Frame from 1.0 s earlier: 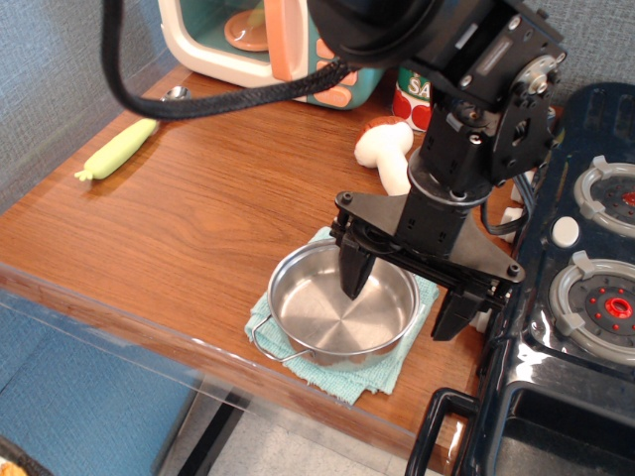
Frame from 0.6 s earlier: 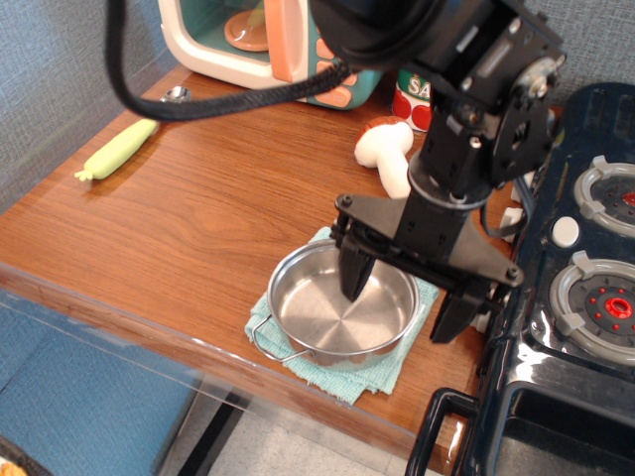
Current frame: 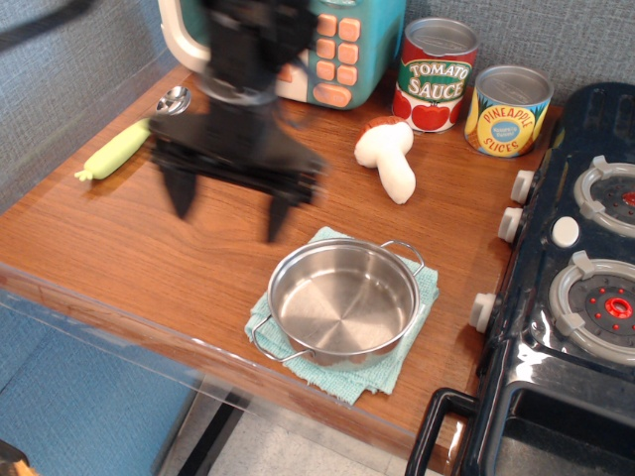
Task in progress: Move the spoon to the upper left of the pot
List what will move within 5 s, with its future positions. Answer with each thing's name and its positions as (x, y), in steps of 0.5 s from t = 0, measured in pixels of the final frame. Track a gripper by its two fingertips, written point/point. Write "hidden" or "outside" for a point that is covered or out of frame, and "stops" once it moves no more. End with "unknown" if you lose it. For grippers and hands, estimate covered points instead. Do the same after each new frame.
spoon with yellow-green handle: (131, 138) (131, 138) (131, 138) (131, 137) (134, 135) (134, 135) (134, 135) (134, 137) (138, 137) (187, 146) (314, 170)
black robot gripper: (182, 217)/(272, 241) (86, 167)/(154, 189) (18, 138)/(71, 154) (35, 151)/(87, 166) (30, 129)/(87, 146) (38, 127)/(100, 139) (68, 135)/(130, 145) (95, 164)/(146, 172) (111, 171)/(142, 176) (158, 178)/(194, 185) (281, 204)/(314, 213)

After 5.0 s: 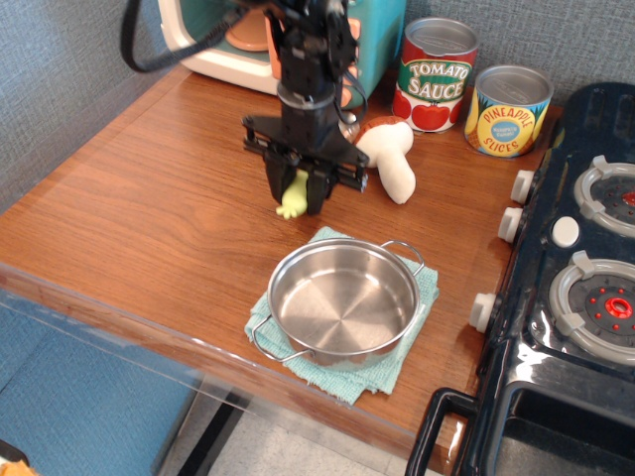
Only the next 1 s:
spoon with yellow-green handle: (314, 170) (299, 189) (279, 200)
black robot gripper: (281, 204)/(314, 213) (257, 215)/(301, 229) (223, 214)/(286, 235)

